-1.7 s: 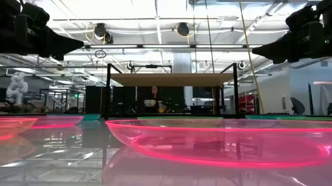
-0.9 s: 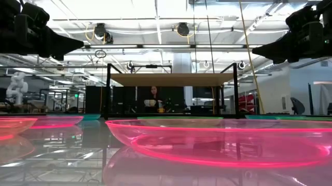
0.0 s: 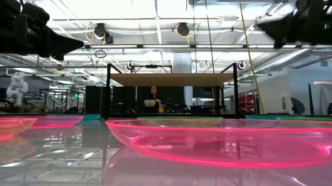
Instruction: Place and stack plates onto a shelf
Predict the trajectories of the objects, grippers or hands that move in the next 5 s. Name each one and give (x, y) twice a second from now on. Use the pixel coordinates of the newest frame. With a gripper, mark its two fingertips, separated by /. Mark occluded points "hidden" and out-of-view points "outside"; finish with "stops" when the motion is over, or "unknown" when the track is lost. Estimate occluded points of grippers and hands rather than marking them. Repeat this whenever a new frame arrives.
teal translucent plate: (275, 118) (275, 118) (275, 118) (275, 118) (275, 118) (275, 118) (271, 116) (268, 110) (270, 99) (249, 67) (220, 33)
robot's right gripper: (254, 27)/(254, 27) outside (231, 18)/(231, 18) (243, 72)/(244, 72) (264, 110)/(266, 107) (266, 121)/(269, 118) (269, 124)/(269, 124) (250, 102)/(250, 102) (264, 81)/(264, 81) (247, 36)/(247, 36) outside

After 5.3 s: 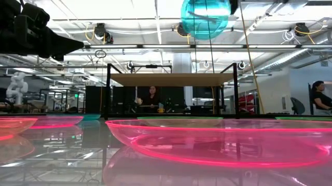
teal translucent plate: (205, 17) (191, 58) (201, 71) (202, 73) stops
robot's left gripper: (84, 45)/(83, 45) (84, 45)/(83, 45) (84, 45)/(83, 45) (84, 45)/(83, 45) (84, 45)/(83, 45) (84, 45)/(83, 45) (84, 40)/(84, 40) (79, 12)/(78, 12) (82, 8)/(82, 8) (106, 24)/(106, 24) (110, 45)/(110, 45)
robot's right gripper: outside (189, 45)/(189, 45) (196, 65)/(196, 65) (195, 64)/(195, 64) (194, 42)/(194, 43) outside/(211, 2) (218, 11)/(216, 16) (226, 9)/(224, 14) (227, 7)/(225, 12) (227, 9)/(225, 14) (227, 11)/(225, 16)

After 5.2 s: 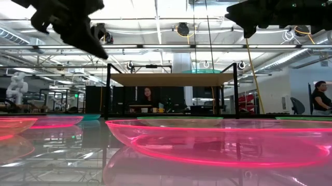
teal translucent plate: (74, 117) (74, 117) (74, 117) (74, 117) (74, 117) (75, 108) (86, 77) (111, 35) (167, 9) (196, 43) (202, 66)
robot's left gripper: (107, 62)/(106, 61) (82, 88)/(79, 91) (80, 106)/(79, 109) (82, 115)/(82, 119) (80, 120)/(80, 123) (83, 113)/(83, 113) (76, 80)/(76, 80) outside (166, 1)/(166, 1) (193, 44)/(193, 44) (196, 54)/(196, 56)
robot's right gripper: (227, 10)/(225, 15) (227, 10)/(225, 15) (227, 11)/(225, 16) (227, 12)/(225, 17) (227, 12)/(225, 17) (227, 12)/(225, 17) (227, 14)/(225, 19) (227, 8)/(225, 14) outside outside outside

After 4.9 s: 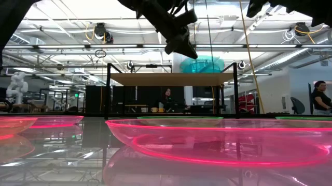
teal translucent plate: (202, 66) (202, 69) (201, 72) stops
green translucent plate: (180, 122) (180, 122) (180, 122) (180, 122) (180, 122) (180, 122) (184, 116) (189, 73) (198, 30) (204, 58) (203, 67)
robot's left gripper: (196, 55)/(196, 57) (183, 25)/(184, 28) outside (135, 1)/outside (135, 4)/outside (135, 6)/outside stops
robot's right gripper: outside outside (228, 28)/(224, 31) (229, 73)/(216, 72) (227, 113)/(213, 105) (216, 132)/(205, 122) (211, 126)/(210, 126) (200, 52)/(200, 52) (202, 22)/(202, 22) (200, 51)/(200, 51) (199, 62)/(199, 61)

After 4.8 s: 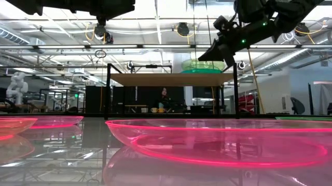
robot's left gripper: (135, 7)/(135, 1) (135, 10)/(135, 5) (123, 34)/(121, 29) (75, 89)/(70, 89) (79, 95)/(76, 90) (76, 109)/(73, 105) (72, 116)/(68, 111) (71, 120)/(66, 115) (74, 122)/(70, 118) (71, 123)/(68, 121) (72, 116)/(70, 114)
robot's right gripper: (198, 59)/(198, 59) (197, 52)/(199, 50) (199, 29)/(199, 28) (203, 26)/(203, 27) (203, 25)/(202, 26) (203, 23)/(202, 24) (204, 28)/(203, 29) (204, 29)/(204, 31) (204, 29)/(204, 31) (205, 26)/(204, 29) (205, 25)/(204, 28)

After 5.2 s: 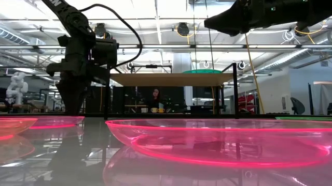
pink translucent plate: (41, 122) (41, 122) (43, 121) (48, 111) (109, 67) (167, 42) (178, 53) (189, 64) (195, 70) stops
robot's left gripper: (74, 118)/(72, 116) (68, 118)/(61, 114) (66, 122)/(63, 120) (62, 108)/(62, 107) (123, 57)/(123, 57) (169, 43)/(169, 43) (184, 56)/(184, 56) (186, 57)/(188, 55) (180, 11)/(180, 7) outside (163, 44)/(165, 42)
robot's right gripper: (205, 23)/(204, 25) (205, 21)/(205, 24) (205, 21)/(205, 24) (205, 15)/(204, 18) outside outside outside outside outside outside outside

